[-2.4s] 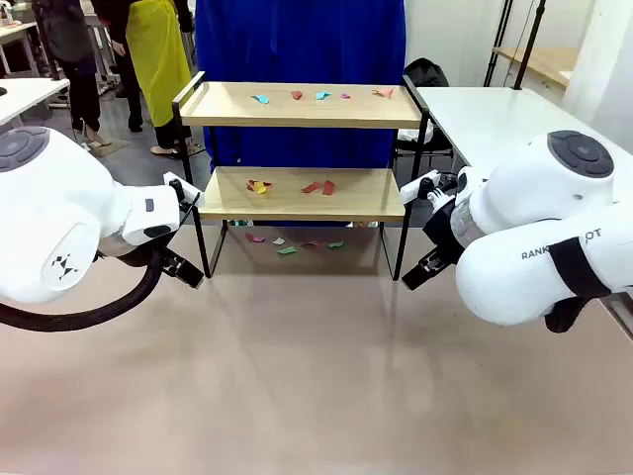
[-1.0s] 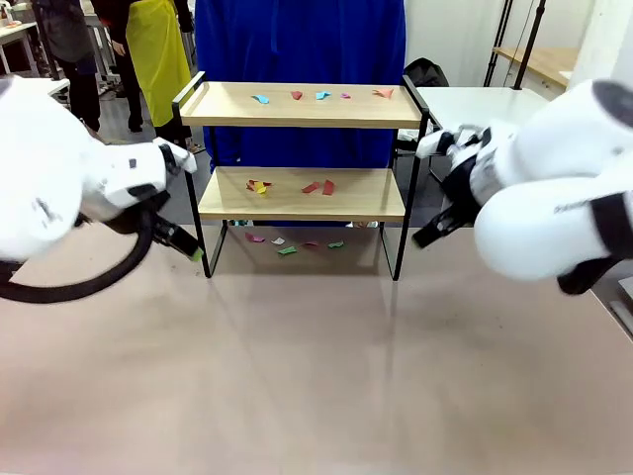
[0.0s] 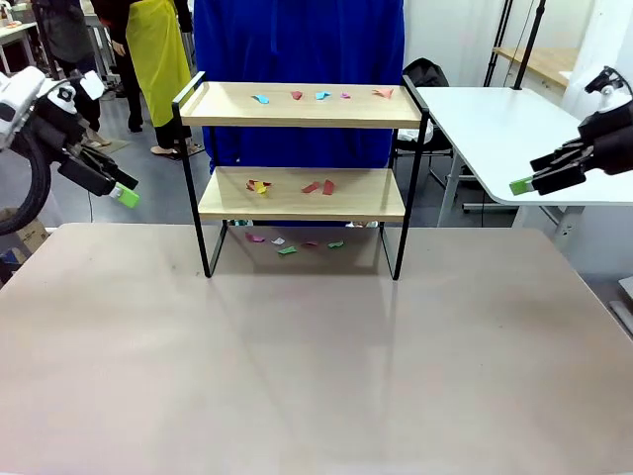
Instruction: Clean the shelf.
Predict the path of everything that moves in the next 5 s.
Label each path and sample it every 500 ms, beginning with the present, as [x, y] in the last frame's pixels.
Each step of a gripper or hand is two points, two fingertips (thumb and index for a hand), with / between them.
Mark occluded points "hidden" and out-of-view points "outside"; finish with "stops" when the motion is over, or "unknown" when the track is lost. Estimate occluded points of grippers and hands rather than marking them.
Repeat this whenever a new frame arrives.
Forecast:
robot's left gripper: [135, 202]/[136, 185] [133, 193]/[132, 177] [117, 182]/[128, 172] [106, 176]/[121, 163] [97, 182]/[112, 161] [81, 176]/[98, 154] stops
robot's right gripper: [532, 167]/[512, 186] [536, 159]/[514, 178] [554, 137]/[541, 152] [542, 164]/[538, 181] [542, 162]/[540, 179] [548, 149]/[546, 168] stops

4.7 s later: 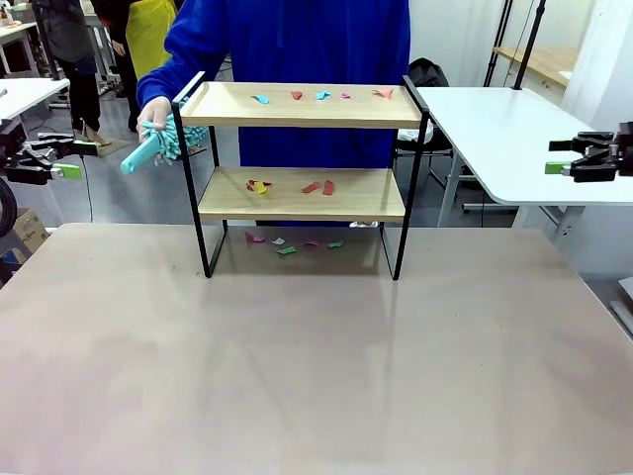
turquoise microfiber duster: [169, 140] [175, 141] [178, 142] [170, 136] [166, 132] [163, 130] [159, 129] stops
hand on the left: [159, 128]/[158, 157] [166, 128]/[165, 159] [168, 129]/[167, 160] [161, 125]/[161, 157] [155, 124]/[157, 155] [150, 123]/[153, 155] [146, 123]/[148, 154] stops
robot's left gripper: [82, 174]/[98, 151] [82, 174]/[98, 151] [82, 174]/[98, 151] [76, 137]/[90, 117] [130, 55]/[117, 48] [169, 90]/[136, 82] [168, 85]/[134, 76] [145, 83]/[101, 70] [142, 114]/[96, 103] [135, 156]/[90, 148] [136, 158]/[111, 154]

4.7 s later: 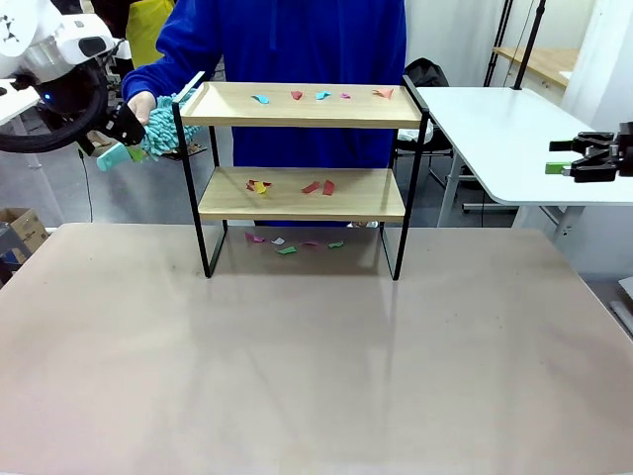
turquoise microfiber duster: [156, 129] [156, 130] [157, 132] [160, 134] [129, 148] [98, 163] [68, 199] [73, 257] [86, 274] [82, 279] [82, 279]
hand on the right: outside outside outside outside outside outside outside outside outside [304, 139]/[312, 152] [258, 73]/[252, 81]
robot's left gripper: [139, 159]/[95, 152] [129, 159]/[119, 157] [129, 163]/[120, 162] [128, 164]/[123, 163] [129, 166]/[123, 165] [82, 165]/[76, 163] outside outside outside outside outside

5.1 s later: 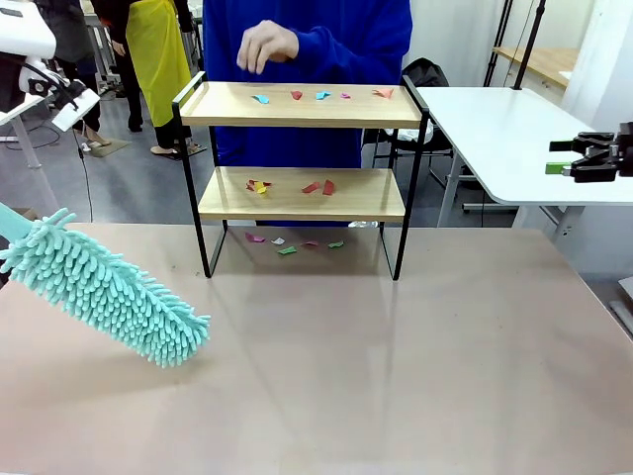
turquoise microfiber duster: [82, 279] [82, 279] [82, 279] [102, 262] [200, 177] [297, 92] [366, 40] [393, 39] [410, 39] [394, 47] [395, 78]
hand on the right: [249, 59]/[240, 66] [251, 65]/[242, 73] [253, 71]/[244, 79] [255, 75]/[245, 84] outside outside outside outside outside outside outside
robot's left gripper: outside outside outside outside [42, 182]/[46, 179] [209, 56]/[205, 57] [279, 58]/[272, 59] [345, 44]/[336, 47] [399, 63]/[389, 66] [396, 68]/[386, 70] [402, 93]/[393, 95]

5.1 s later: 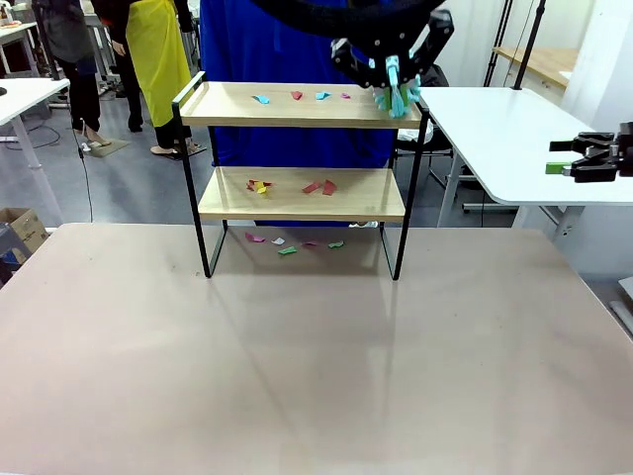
turquoise microfiber duster: [396, 84] [374, 95] [323, 90] [252, 84] [187, 65] [167, 13] [178, 2] [232, 17] [242, 126] [139, 317] [141, 318]
blue paper scrap: [260, 99] [260, 99] [260, 99] hidden hidden [144, 261] stops
red paper scrap: [297, 95] [290, 95] [274, 95] hidden hidden [181, 245] stops
small pink paper scrap: [345, 96] [345, 96] hidden hidden hidden [198, 264] stops
robot's left gripper: [402, 101]/[393, 102] [397, 118]/[388, 120] [352, 111]/[343, 112] [247, 107]/[237, 107] [143, 111]/[133, 107] [133, 33]/[121, 29] [149, 21]/[137, 19] [175, 42]/[165, 43] [99, 151]/[96, 151] outside outside

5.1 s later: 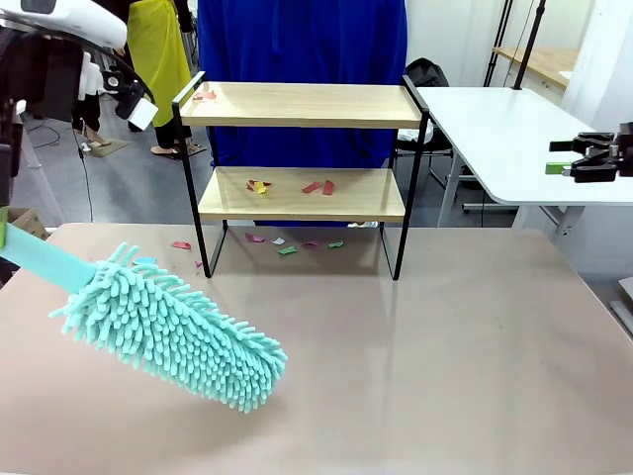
turquoise microfiber duster: [141, 319] [140, 319] [140, 319] [140, 319] [140, 319] [140, 319] [186, 297] [242, 269] [315, 221] [330, 201] [345, 182]
hand on the right: outside outside outside [331, 144]/[331, 153] [331, 153]/[331, 163] [330, 163]/[332, 173] [330, 165]/[332, 176] [330, 165]/[332, 176] [330, 166]/[331, 176] outside outside
robot's left gripper: outside outside outside outside outside outside outside [132, 247]/[129, 246] [256, 222]/[248, 222] [303, 195]/[295, 196] [314, 193]/[306, 194]

